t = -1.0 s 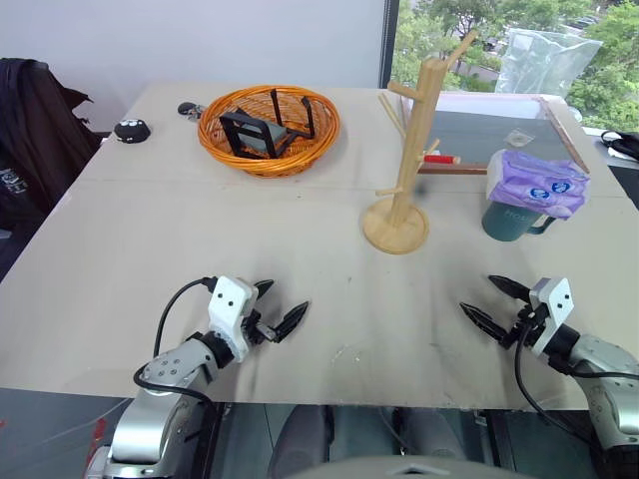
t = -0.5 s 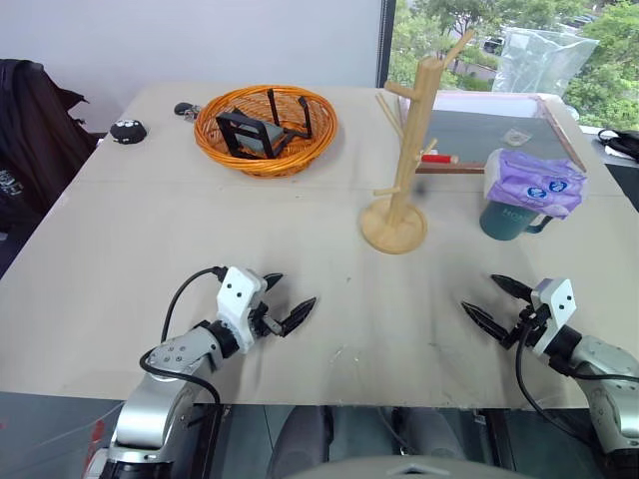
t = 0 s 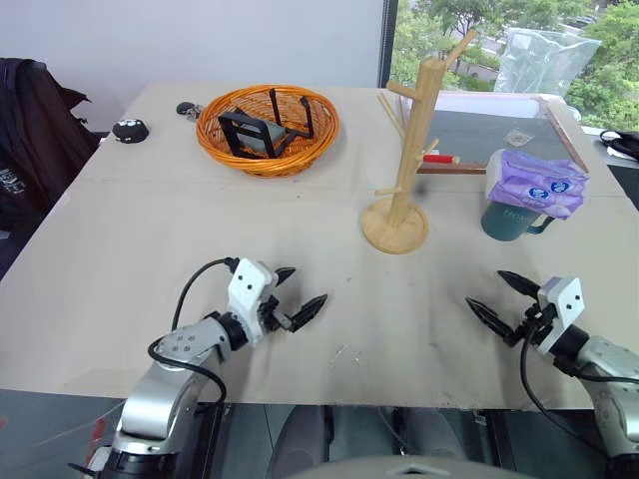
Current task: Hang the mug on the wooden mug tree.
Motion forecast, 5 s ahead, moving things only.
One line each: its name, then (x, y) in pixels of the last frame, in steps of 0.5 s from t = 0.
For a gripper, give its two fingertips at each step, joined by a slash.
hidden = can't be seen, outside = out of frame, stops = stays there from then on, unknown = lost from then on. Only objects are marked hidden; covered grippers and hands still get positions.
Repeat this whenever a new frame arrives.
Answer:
purple tissue pack: (536, 184) (536, 184) (536, 184) (539, 178) (605, 203) (621, 274) (599, 295) stops
teal mug with yellow interior: (518, 207) (518, 207) (518, 207) (518, 207) (518, 207) (518, 207) (518, 207) (518, 207) (518, 207) (514, 211) (496, 206)
left gripper: (297, 268)/(329, 294) (347, 235)/(376, 272) (364, 219)/(394, 260) (363, 218)/(393, 258) (391, 233)/(413, 283) (408, 247)/(420, 301) (402, 236)/(418, 289) (398, 221)/(421, 269) (400, 220)/(423, 270) (387, 223)/(413, 270) (365, 214)/(395, 256)
right gripper: (497, 270)/(465, 297) (537, 167)/(486, 207) (511, 175)/(481, 219) (513, 179)/(501, 191) (589, 204)/(570, 215) (616, 254)/(579, 265) (585, 238)/(538, 253) (572, 216)/(534, 220) (551, 205)/(543, 211) (550, 205)/(544, 214) (529, 188)/(523, 199)

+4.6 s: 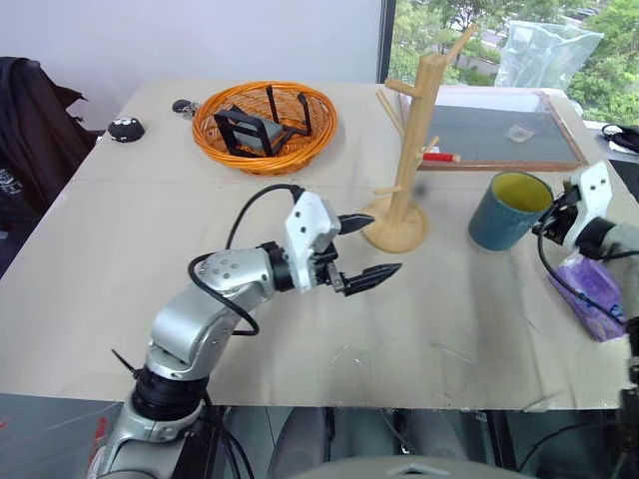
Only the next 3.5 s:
teal mug with yellow interior: (512, 211) (492, 205) (472, 198) (453, 194) (430, 202) (414, 209) (423, 210) (416, 209)
wooden mug tree: (411, 156) (411, 156) (411, 156) (411, 156) (418, 160) (423, 163) stops
left gripper: (375, 219)/(402, 263) (362, 213)/(393, 254) (348, 207)/(383, 244) (335, 192)/(374, 226) (339, 186)/(378, 222) (341, 184)/(380, 222) (332, 217)/(367, 252) (295, 297)/(327, 326)
right gripper: (552, 203)/(544, 213) (523, 185)/(517, 196) (494, 167)/(491, 179) (468, 153)/(466, 166) (452, 146)/(448, 180) (450, 137)/(443, 188) (494, 154)/(480, 198) (492, 288)/(461, 312)

